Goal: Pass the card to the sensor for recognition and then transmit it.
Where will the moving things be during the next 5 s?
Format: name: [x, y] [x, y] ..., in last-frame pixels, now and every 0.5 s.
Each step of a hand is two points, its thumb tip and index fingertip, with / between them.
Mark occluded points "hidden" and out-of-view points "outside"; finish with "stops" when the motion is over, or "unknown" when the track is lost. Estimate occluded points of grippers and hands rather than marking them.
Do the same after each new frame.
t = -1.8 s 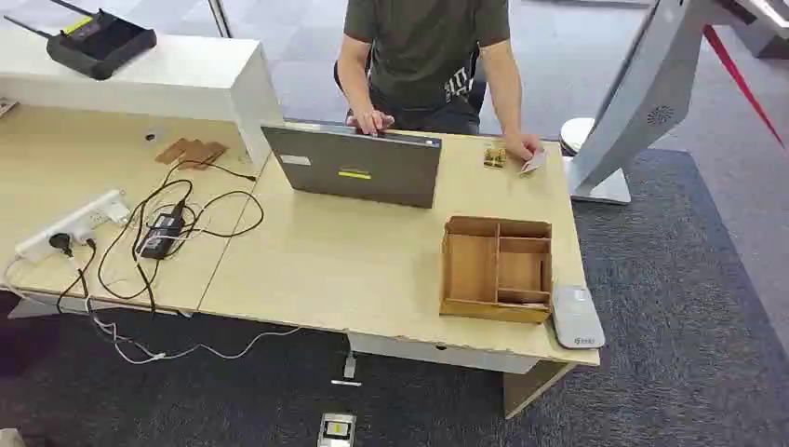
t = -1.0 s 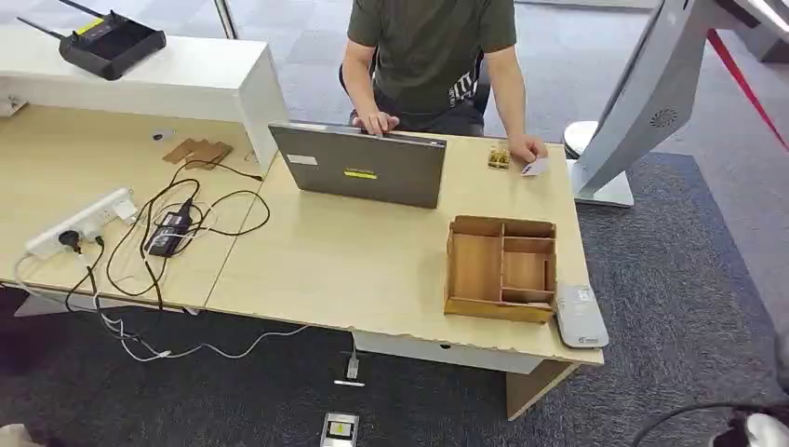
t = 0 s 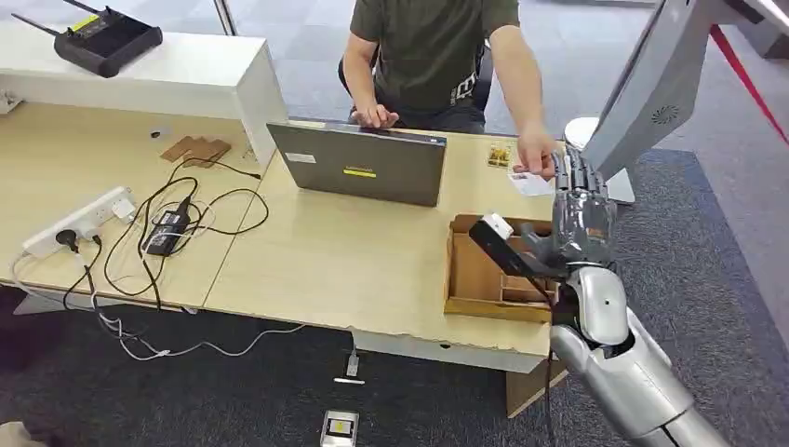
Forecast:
white ID card: [531, 183] [522, 194] [515, 202] [528, 218] [571, 253] [608, 284] [620, 300] [614, 314] [603, 317] [600, 304] [581, 247]
right robot hand: [523, 228]/[556, 154] [509, 209]/[531, 157] [498, 193]/[509, 160] [531, 201]/[552, 159] [573, 237]/[592, 215] [608, 270]/[623, 264] [621, 288]/[636, 282] [616, 304]/[632, 296] [602, 308]/[618, 302] [600, 294]/[615, 288] [579, 235]/[593, 227]
human hand on the right: [533, 173]/[545, 177] [518, 183]/[531, 185] [504, 188]/[520, 188] [504, 161]/[514, 177] [500, 154]/[507, 175] [494, 152]/[501, 173] [488, 153]/[496, 169] stops

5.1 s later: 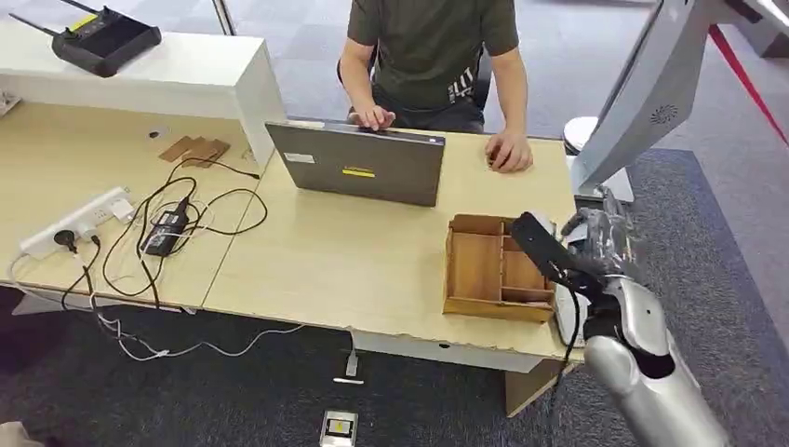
white ID card: [576, 233] [504, 204] [485, 214] [473, 216] [475, 169] [477, 122] [475, 132] [472, 141] stops
right robot hand: [573, 221]/[588, 212] [501, 191]/[513, 183] [482, 200]/[493, 191] [472, 204]/[485, 195] [472, 224]/[492, 182] [471, 245]/[499, 168] [481, 272]/[507, 196] [492, 300]/[514, 224] [494, 320]/[513, 249] [501, 319]/[513, 248] [505, 317]/[517, 249]
human hand on the right: [487, 154]/[494, 168] [491, 152]/[496, 168] [469, 136]/[486, 169] [460, 185]/[467, 207] [468, 149]/[475, 165] [477, 114]/[483, 122] [473, 126]/[480, 139] [469, 138]/[478, 156] [467, 146]/[477, 165] stops

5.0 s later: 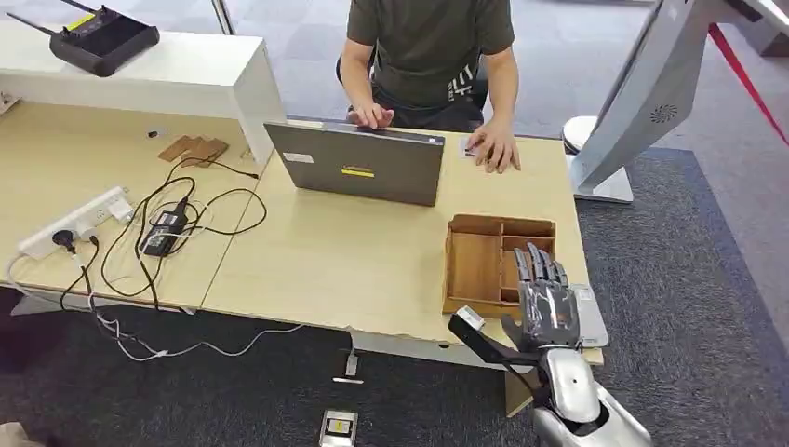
thin brown card: [526, 300] [526, 300] [526, 300] [525, 299] [523, 296] [521, 294] [517, 284] [498, 261] [475, 235] [469, 223] [473, 214]
right robot hand: [505, 317]/[517, 249] [505, 318]/[516, 251] [504, 318]/[515, 253] [506, 314]/[516, 258] [510, 305]/[519, 267] [514, 297]/[523, 276] [515, 278]/[522, 266] [500, 246]/[510, 235] [480, 219]/[491, 205] [471, 211]/[482, 196] [474, 216]/[486, 195]
human hand on the right: [469, 146]/[477, 163] [469, 146]/[477, 163] [469, 146]/[477, 163] [469, 146]/[477, 163] [469, 146]/[477, 163] [469, 146]/[477, 163] [469, 146]/[477, 163] [469, 146]/[477, 163] [473, 136]/[483, 153] [464, 146]/[472, 169] [460, 192]/[470, 213]

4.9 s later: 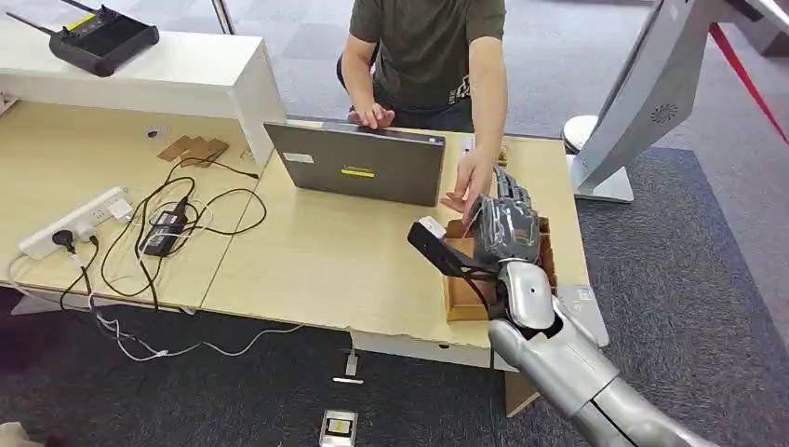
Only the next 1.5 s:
thin brown card: [470, 221] [486, 188] [482, 147] [469, 135]
right robot hand: [472, 214]/[482, 199] [479, 227]/[501, 181] [549, 234]/[616, 195] outside
human hand on the right: [455, 196]/[466, 220] [480, 173]/[488, 185] [478, 141]/[486, 149] [466, 129]/[474, 139]

